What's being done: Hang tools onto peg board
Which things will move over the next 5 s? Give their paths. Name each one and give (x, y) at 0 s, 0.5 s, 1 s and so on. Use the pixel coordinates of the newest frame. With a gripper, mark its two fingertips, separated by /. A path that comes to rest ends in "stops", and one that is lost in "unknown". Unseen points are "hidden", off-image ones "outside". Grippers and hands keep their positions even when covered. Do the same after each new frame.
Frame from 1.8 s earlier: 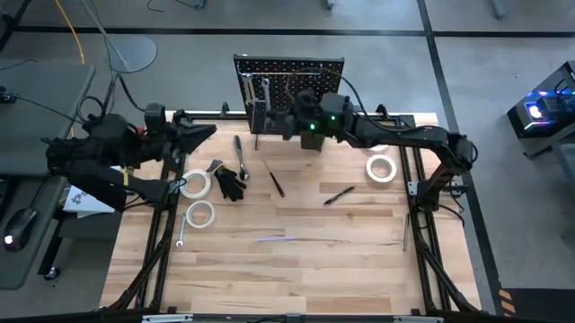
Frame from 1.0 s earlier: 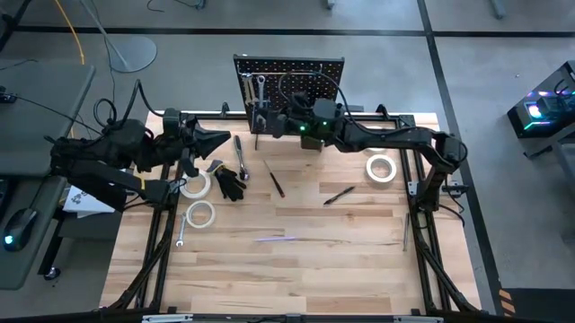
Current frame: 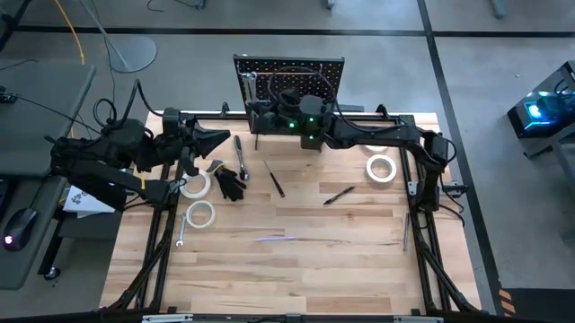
robot's left gripper: (229, 132)/(229, 132) (229, 132)/(229, 132) (229, 132)/(229, 132) (228, 131)/(228, 131) (234, 168)/(234, 168) (250, 199)/(250, 199) (250, 201)/(250, 201) (249, 204)/(249, 204) (250, 199)/(250, 199) stops
robot's right gripper: (252, 107)/(252, 107) (257, 106)/(257, 106) (260, 108)/(261, 108) (264, 107)/(273, 102) (288, 134)/(295, 125) (311, 179)/(318, 168) (331, 190)/(333, 178) (374, 214)/(379, 203) (379, 222)/(389, 216) (348, 180)/(358, 185) (346, 190)/(354, 195)

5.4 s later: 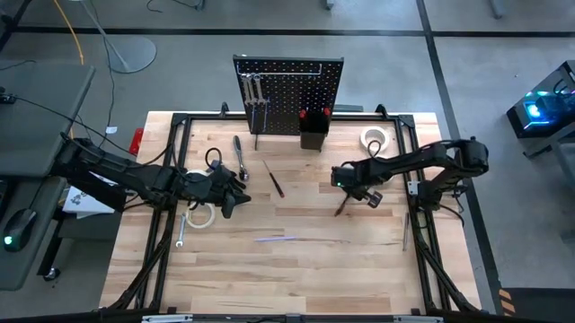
slim black tool: (344, 202) (355, 208) (361, 212) hidden hidden hidden hidden (330, 213) (325, 214) stops
robot's left gripper: (250, 199)/(250, 199) (251, 194)/(251, 194) (251, 193)/(251, 193) (251, 192)/(251, 192) (251, 192)/(251, 192) (251, 191)/(251, 191) (263, 191)/(263, 191) (301, 211)/(302, 213) (316, 210)/(316, 219) (311, 210)/(311, 219) (306, 218)/(306, 220)
robot's right gripper: (352, 197)/(353, 197) (352, 194)/(352, 194) (363, 213)/(363, 212) (359, 224)/(368, 222) (364, 220)/(364, 220) (363, 224)/(363, 224) (364, 225)/(364, 225) (347, 218)/(347, 218) (346, 218)/(346, 218) (339, 220)/(339, 220) (339, 217)/(339, 217)

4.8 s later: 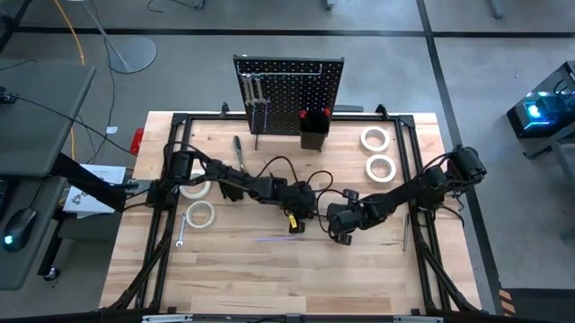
slim black tool: (321, 215) (323, 213) (318, 199) (313, 186) (312, 154) (311, 128) (313, 125) (318, 124) (322, 123) hidden hidden
robot's left gripper: (306, 217)/(306, 218) (303, 214)/(303, 215) (305, 210)/(305, 211) (300, 188)/(301, 189) (301, 144)/(301, 145) (302, 135)/(303, 137) (305, 140)/(305, 140) (305, 143)/(305, 144) (274, 163)/(279, 170) (264, 180)/(268, 185) (259, 181)/(263, 187)
robot's right gripper: (339, 220)/(339, 220) (343, 211)/(343, 211) (347, 205)/(347, 205) (347, 197)/(347, 197) (331, 162)/(333, 162) (322, 135)/(322, 133) (308, 124)/(313, 119) (309, 122)/(309, 122) (326, 120)/(327, 120) (315, 111)/(316, 111) (307, 122)/(320, 116)

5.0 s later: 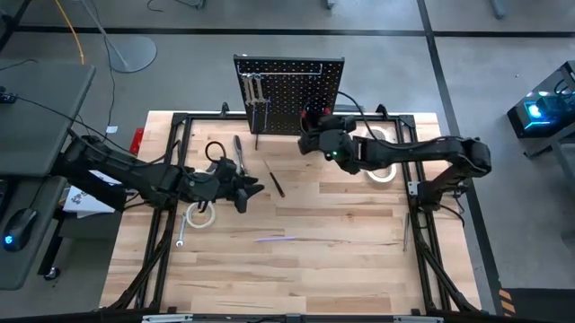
red-capped black screwdriver: (274, 179) (274, 179) (274, 179) (276, 183) (278, 188) (291, 196) (298, 205) (294, 205) (289, 205) (279, 197) (282, 184)
robot's left gripper: (259, 181)/(263, 187) (258, 186)/(263, 193) (247, 198)/(251, 206) (246, 200)/(250, 208) (246, 200)/(250, 208) (248, 192)/(252, 200) (273, 193)/(272, 204) (288, 195)/(287, 206) (285, 204)/(285, 205) (270, 198)/(270, 199) (286, 184)/(286, 184)
robot's right gripper: (307, 122)/(320, 116) (300, 161)/(310, 152) (276, 189)/(286, 180) (273, 192)/(283, 184) (292, 206)/(293, 205) (305, 205)/(306, 203) (312, 210)/(313, 208) (309, 210)/(310, 208) (308, 210)/(309, 206) (330, 195)/(336, 181) (308, 183)/(314, 174)

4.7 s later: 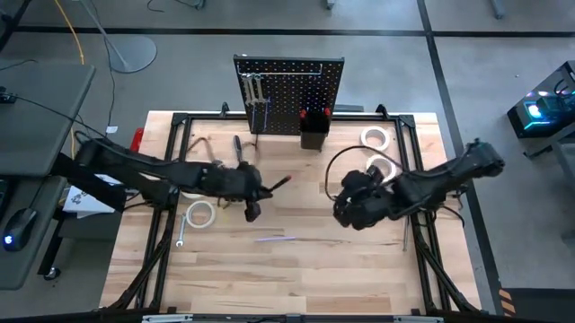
red-capped black screwdriver: (274, 188) (288, 182) (294, 179) (318, 150) (330, 122) (319, 121) (307, 124) stops
black-handled ratchet: (240, 158) (240, 158) (240, 158) (240, 158) (240, 158) (240, 158) (240, 158) (240, 158) (245, 168) (249, 179) (254, 189)
robot's left gripper: (272, 193)/(272, 194) (293, 183)/(293, 184) (304, 182)/(304, 183) (296, 174)/(298, 180) (257, 163)/(261, 169) (246, 158)/(250, 163) (240, 161)/(247, 166) (235, 162)/(246, 164) (238, 171)/(245, 172) (236, 182)/(238, 183) (243, 198)/(243, 200)
robot's right gripper: (335, 196)/(345, 184) (300, 175)/(304, 166) (297, 166)/(300, 160) (321, 140)/(322, 139) (333, 102)/(334, 101) (317, 105)/(324, 102) (322, 112)/(335, 105) (322, 140)/(334, 132) (322, 150)/(334, 142) (320, 157)/(331, 147) (311, 202)/(314, 186)

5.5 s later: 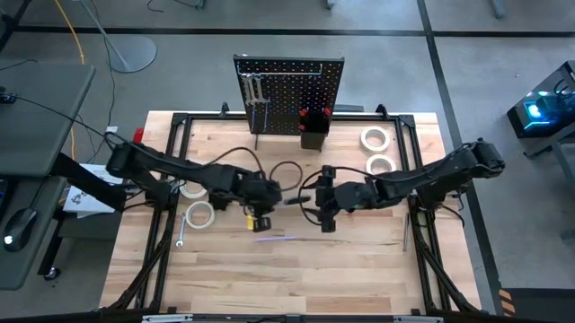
black-handled ratchet: (287, 202) (299, 203) (299, 202) (298, 200) (297, 194) (290, 154) (289, 130) (288, 138) (289, 134) (292, 143) (296, 152)
robot's left gripper: (272, 205)/(272, 207) (286, 204)/(286, 206) (289, 205)/(289, 208) (288, 202)/(288, 207) (260, 177)/(264, 190) (246, 149)/(247, 154) (280, 136)/(279, 142) (293, 128)/(292, 134) (291, 123)/(291, 124) (302, 168)/(302, 169) (305, 163)/(305, 165)
robot's right gripper: (302, 209)/(303, 190) (313, 209)/(311, 192) (309, 205)/(308, 196) (309, 206)/(309, 201) (315, 204)/(316, 199) (307, 165)/(308, 161) (300, 154)/(301, 150) (302, 159)/(303, 155) (308, 156)/(314, 143) (306, 190)/(308, 174) (298, 183)/(301, 172)

